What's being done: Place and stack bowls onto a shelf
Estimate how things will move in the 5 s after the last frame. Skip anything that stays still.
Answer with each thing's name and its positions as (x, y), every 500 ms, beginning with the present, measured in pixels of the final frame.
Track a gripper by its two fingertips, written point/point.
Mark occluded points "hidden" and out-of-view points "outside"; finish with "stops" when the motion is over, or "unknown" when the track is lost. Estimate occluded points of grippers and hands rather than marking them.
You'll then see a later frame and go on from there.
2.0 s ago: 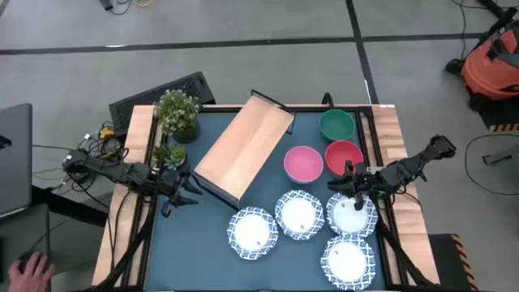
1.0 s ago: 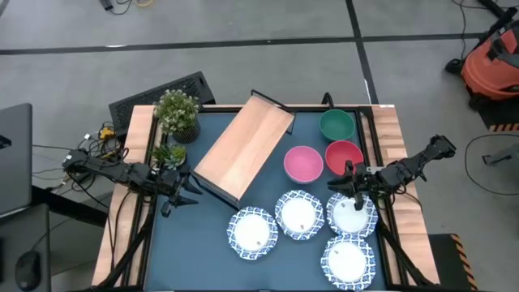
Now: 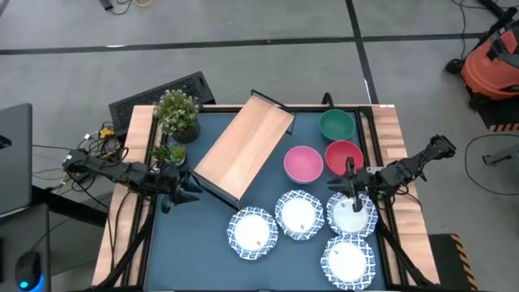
robot's left gripper: (203, 194)/(199, 200) (196, 209)/(193, 210) (200, 201)/(199, 201) (186, 201)/(181, 199) (183, 177)/(176, 176) (179, 158)/(171, 157) (184, 143)/(178, 143) (195, 132)/(193, 135) (185, 102)/(188, 108) (213, 107)/(213, 112) (213, 75)/(210, 77)
robot's right gripper: (328, 187)/(327, 182) (328, 187)/(327, 182) (328, 186)/(327, 183) (329, 184)/(327, 182) (332, 179)/(330, 178) (354, 151)/(350, 150) (367, 127)/(365, 125) (370, 111)/(373, 109) (375, 104)/(385, 101) (383, 118)/(382, 105) (360, 127)/(363, 118)

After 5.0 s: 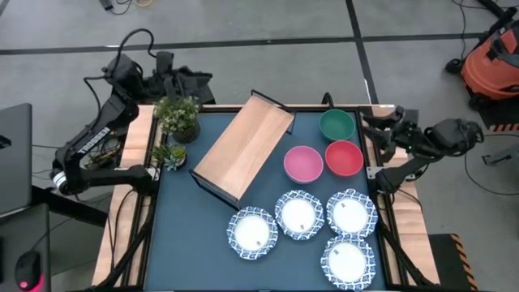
blue and white paper plate: (352, 214) (352, 214) (349, 214) (345, 213) (341, 213) stops
robot's right gripper: (360, 127)/(363, 118) (366, 117)/(371, 109) (354, 109)/(361, 100) (350, 103)/(359, 95) (362, 111)/(372, 107) (363, 141)/(373, 138) (364, 152)/(374, 149) (362, 160)/(371, 157) (355, 156)/(364, 154) stops

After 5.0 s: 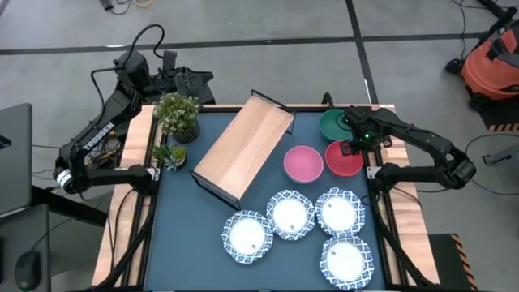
robot's right gripper: (356, 154)/(366, 152) (359, 154)/(364, 153) (361, 154)/(361, 154) (359, 154)/(363, 154) (357, 152)/(366, 152) (358, 156)/(366, 156) (356, 162)/(364, 163) (342, 163)/(349, 162) (330, 173)/(337, 167) (334, 177)/(340, 170) (343, 177)/(343, 176)

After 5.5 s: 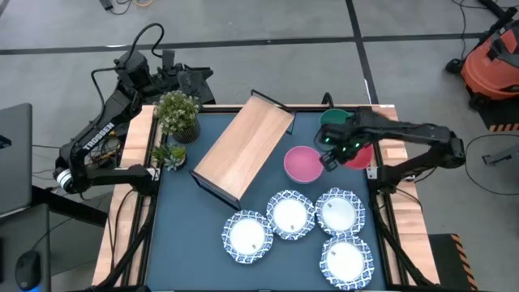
red bowl: (354, 151) (314, 90) (270, 94) (269, 108) (271, 107) (269, 111) (269, 111) (267, 112) stops
robot's right gripper: (338, 159)/(339, 159) (304, 110)/(304, 110) (273, 116)/(273, 115) (275, 130)/(274, 130) (283, 124)/(282, 124) (284, 124)/(283, 124) (284, 127)/(283, 126) (283, 127)/(280, 123) (280, 127)/(276, 117) (299, 123)/(302, 114) (331, 129)/(339, 122)

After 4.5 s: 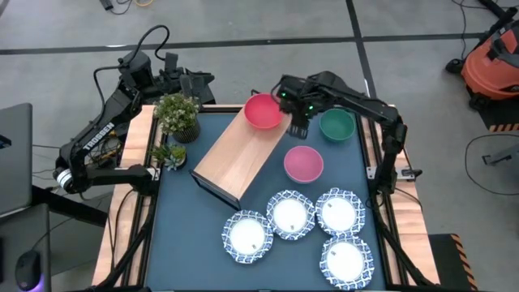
green bowl: (337, 125) (337, 125) (337, 125) (337, 125) (341, 123) (335, 98) (310, 54) (265, 78) (264, 95) (266, 98) (267, 100)
robot's right gripper: (299, 123)/(302, 114) (331, 129)/(339, 122) (331, 142)/(339, 138) (322, 144)/(329, 138) (327, 139)/(327, 139) (328, 109)/(329, 108) (303, 67)/(303, 67) (261, 102)/(261, 102) (272, 120)/(272, 119) stops

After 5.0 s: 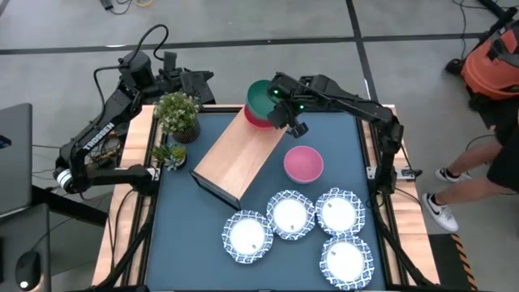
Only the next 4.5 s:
robot's right gripper: (276, 119)/(276, 119) (278, 119)/(278, 118) (277, 117)/(276, 116) (276, 119)/(274, 113) (278, 119)/(275, 111) (296, 129)/(295, 123) (314, 167)/(313, 162) (307, 184)/(305, 179) (305, 187)/(303, 181) (303, 182)/(303, 182)

